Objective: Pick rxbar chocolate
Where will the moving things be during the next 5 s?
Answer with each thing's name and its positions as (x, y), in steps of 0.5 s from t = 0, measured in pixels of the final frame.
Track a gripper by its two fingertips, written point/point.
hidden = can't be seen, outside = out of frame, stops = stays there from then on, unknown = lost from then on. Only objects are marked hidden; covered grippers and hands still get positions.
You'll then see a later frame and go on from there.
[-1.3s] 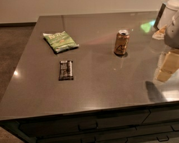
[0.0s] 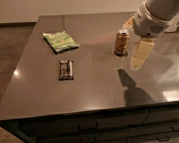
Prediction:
robot gripper: (123, 28)/(134, 69) (103, 29)/(119, 65) (86, 31)/(108, 64) (72, 36)/(98, 65) (59, 45)/(91, 69) (52, 52)/(87, 71) (48, 55)/(84, 70) (47, 59)/(84, 71) (47, 62)/(84, 72) (49, 65)/(82, 72) (54, 68)/(77, 72)

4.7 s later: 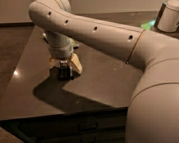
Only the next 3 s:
black chocolate rxbar: (66, 70) (66, 70) (66, 71) (70, 67) (72, 63) (70, 55) (68, 48)
robot gripper: (51, 67)/(80, 73) (56, 68)/(75, 72) (60, 69)/(72, 71) (64, 66)/(76, 69) (67, 59)/(79, 65) (65, 51)/(78, 58) (63, 43)/(77, 50)

